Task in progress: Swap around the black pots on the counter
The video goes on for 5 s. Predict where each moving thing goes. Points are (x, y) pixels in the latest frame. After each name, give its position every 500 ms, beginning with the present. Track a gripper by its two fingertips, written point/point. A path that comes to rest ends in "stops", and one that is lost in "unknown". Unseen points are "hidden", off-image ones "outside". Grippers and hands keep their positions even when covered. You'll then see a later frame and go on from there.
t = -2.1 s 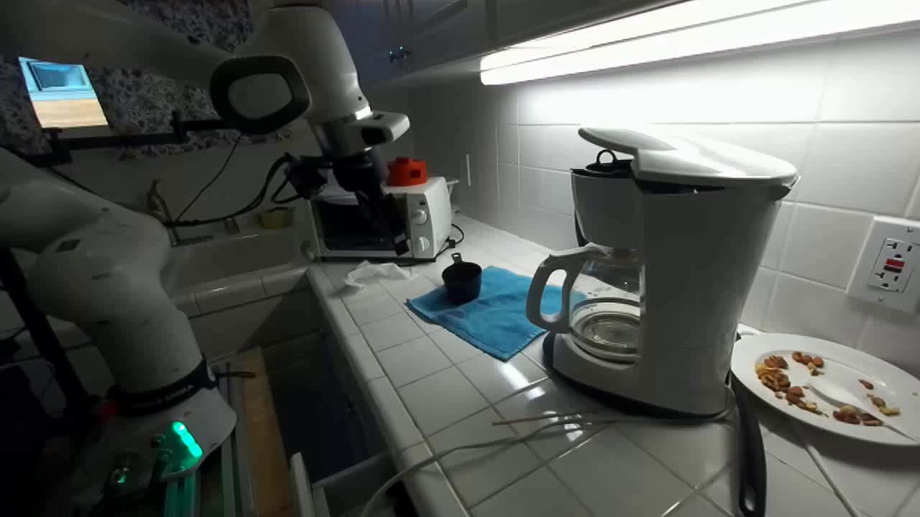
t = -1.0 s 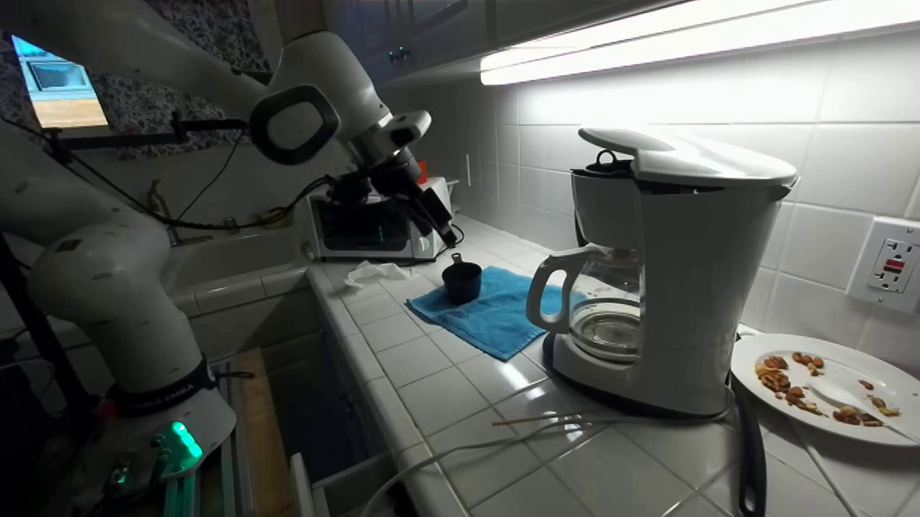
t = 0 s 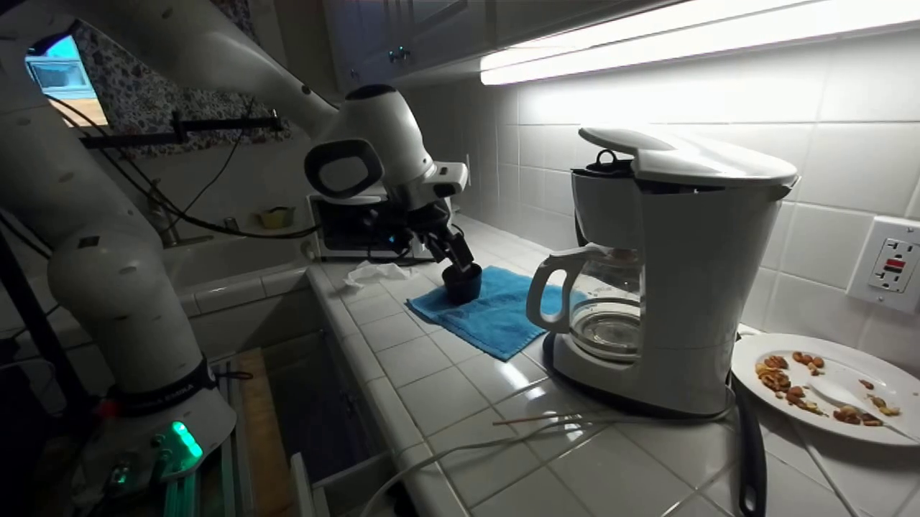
large black measuring cup: (461, 277) (461, 277) (461, 277) (462, 277) (465, 276) (468, 272) (472, 268) (485, 278) (488, 289) (489, 299) (490, 305)
gripper: (466, 277)/(442, 261) (475, 281)/(449, 265) (478, 280)/(461, 270) (473, 283)/(471, 282) (477, 281)/(476, 280) (481, 276)/(479, 275) (482, 273)/(480, 272) (492, 283)/(491, 282) (495, 298)/(495, 297) (495, 308)/(493, 305) (496, 291)/(487, 275)

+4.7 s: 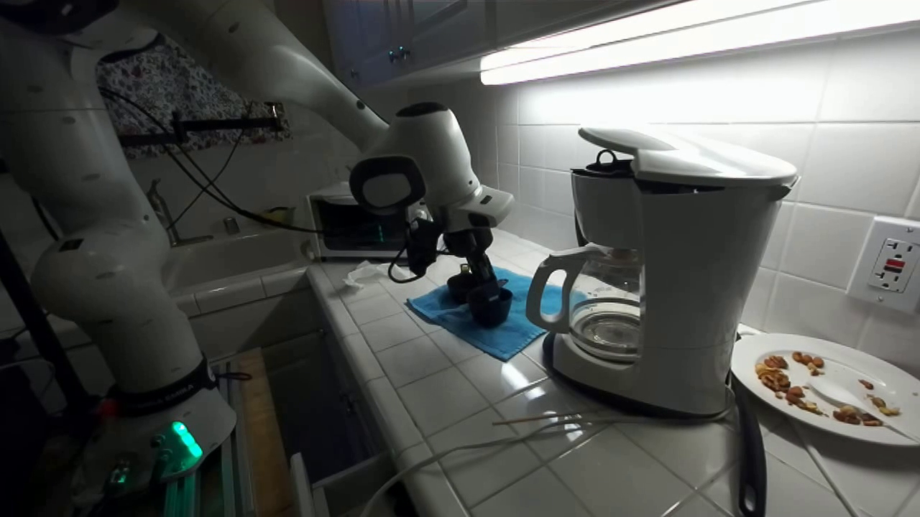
gripper: (495, 306)/(491, 296) (496, 275)/(480, 256) (479, 266)/(452, 251) (477, 277)/(445, 267) (477, 285)/(444, 278) (477, 283)/(444, 276) (490, 282)/(457, 276) (487, 284)/(468, 281) (481, 283)/(479, 283) (490, 284)/(488, 283) (491, 280)/(487, 279)

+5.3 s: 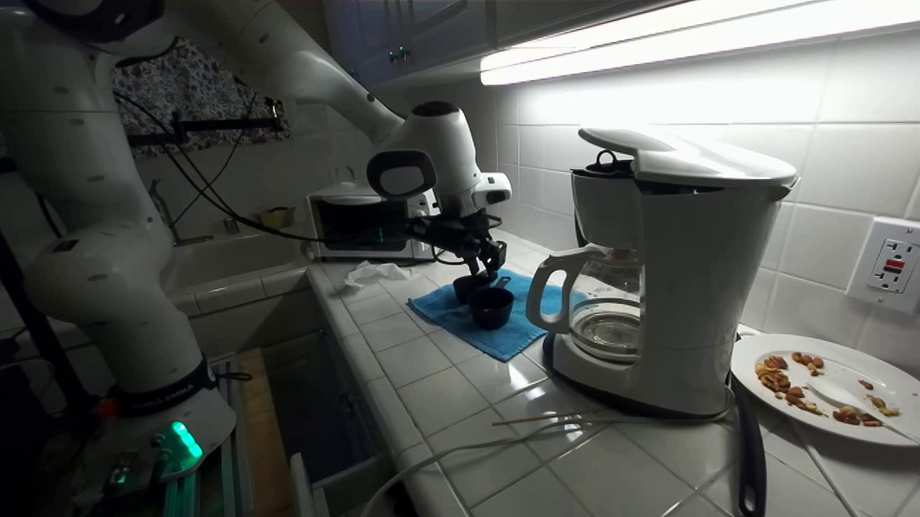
gripper: (493, 279)/(476, 274) (486, 280)/(468, 274) (483, 282)/(466, 276) (491, 279)/(460, 268) (486, 282)/(462, 274) (481, 289)/(464, 283) (487, 282)/(458, 273) (483, 282)/(460, 275) (483, 279)/(461, 273) (474, 278)/(454, 273) (464, 280)/(462, 279)

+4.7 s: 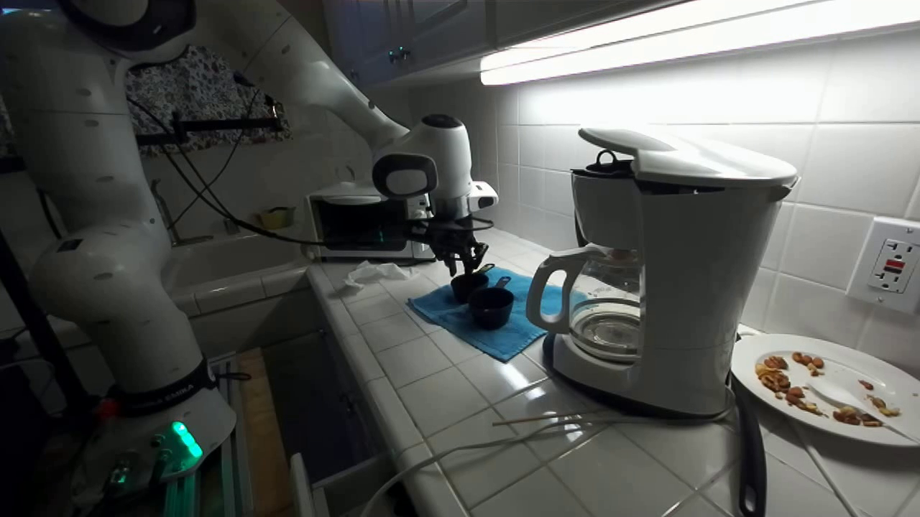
small black measuring cup: (469, 287) (479, 287) (480, 276) (480, 260) (478, 258) (476, 270) (479, 281) (482, 284) (486, 287) (490, 294) (491, 299)
gripper: (469, 279)/(453, 275) (465, 279)/(464, 279) (467, 271)/(465, 271) (468, 247)/(466, 247) (468, 239)/(466, 239) (465, 254)/(463, 253) (469, 269)/(468, 269) (476, 269)/(474, 269) (474, 271)/(473, 271) (479, 277)/(477, 277) (484, 279)/(474, 277)

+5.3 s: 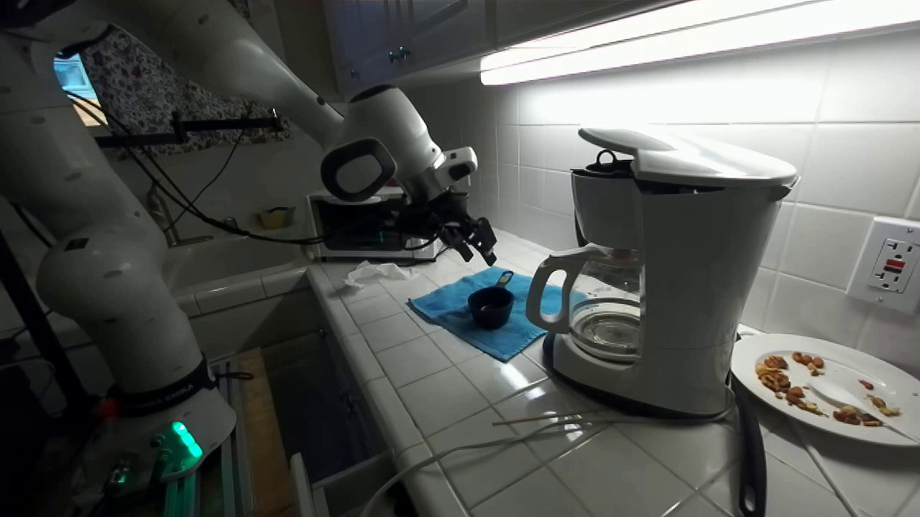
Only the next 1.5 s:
gripper: (492, 262)/(470, 259) (481, 253)/(454, 242) (471, 243)/(447, 231) (463, 234)/(441, 223)

